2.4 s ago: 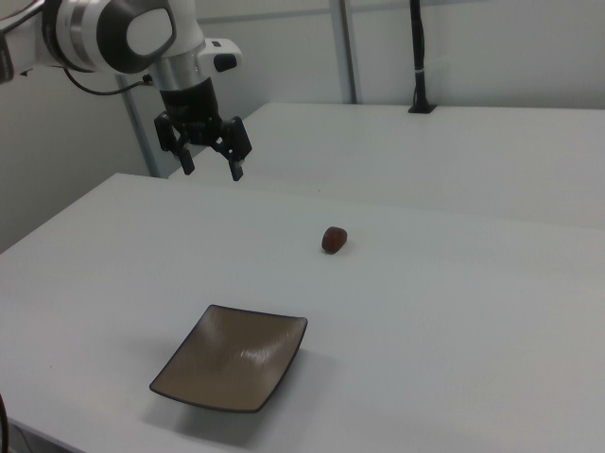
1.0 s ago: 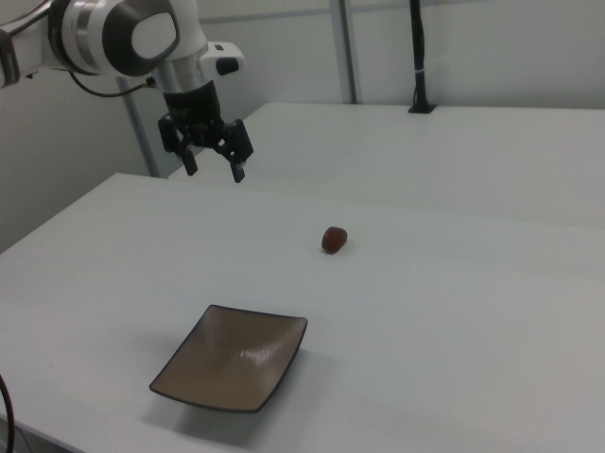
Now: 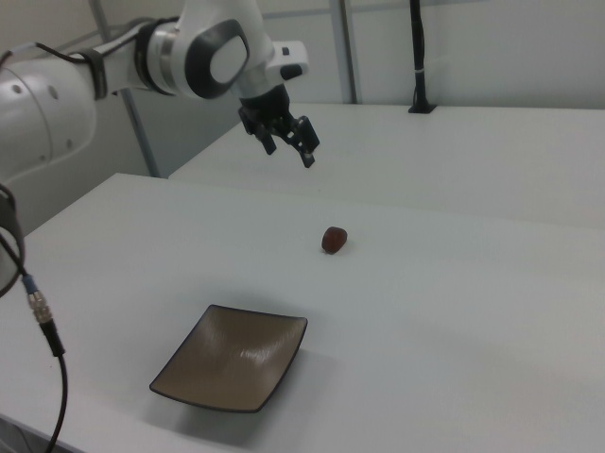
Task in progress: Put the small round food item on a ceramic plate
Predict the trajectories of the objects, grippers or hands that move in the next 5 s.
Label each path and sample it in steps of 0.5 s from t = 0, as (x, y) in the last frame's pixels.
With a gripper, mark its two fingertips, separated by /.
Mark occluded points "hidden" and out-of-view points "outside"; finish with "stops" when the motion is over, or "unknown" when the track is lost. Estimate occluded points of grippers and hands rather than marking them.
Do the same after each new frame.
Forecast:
small dark red-brown food item: (335, 240) (335, 240) (335, 240) (335, 240) (335, 240) (335, 240) (335, 240) (336, 239) (336, 238) (315, 236) (284, 232)
gripper: (309, 164)/(274, 153) (331, 181)/(298, 169) (346, 205)/(314, 195) (349, 223)/(318, 213) (349, 230)/(317, 221) (351, 235)/(320, 227) (352, 243)/(321, 235) (348, 245)/(327, 241) (341, 244)/(334, 243) (338, 224)/(332, 223) (316, 211)/(310, 210)

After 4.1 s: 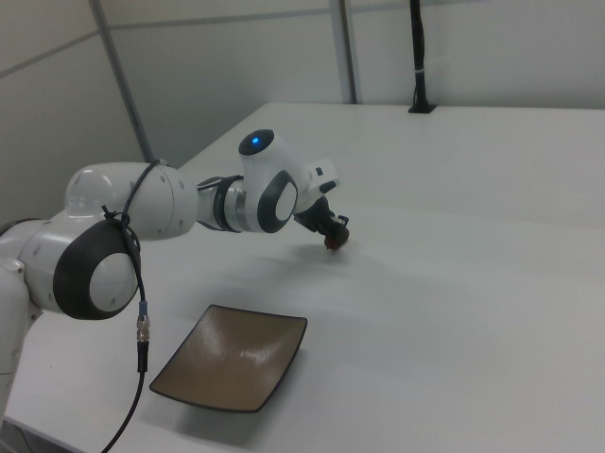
small dark red-brown food item: (337, 238) (306, 235) (275, 231) (246, 235) (229, 289) (217, 338) (235, 356) (236, 359) (236, 361) stops
gripper: (340, 242)/(335, 240) (334, 221)/(328, 220) (304, 211)/(298, 210) (250, 239)/(241, 238) (219, 299)/(210, 298) (222, 344)/(214, 342) (242, 359)/(234, 357) (248, 366)/(223, 360) (259, 315)/(216, 307) (241, 223)/(198, 219) (225, 173)/(182, 167)

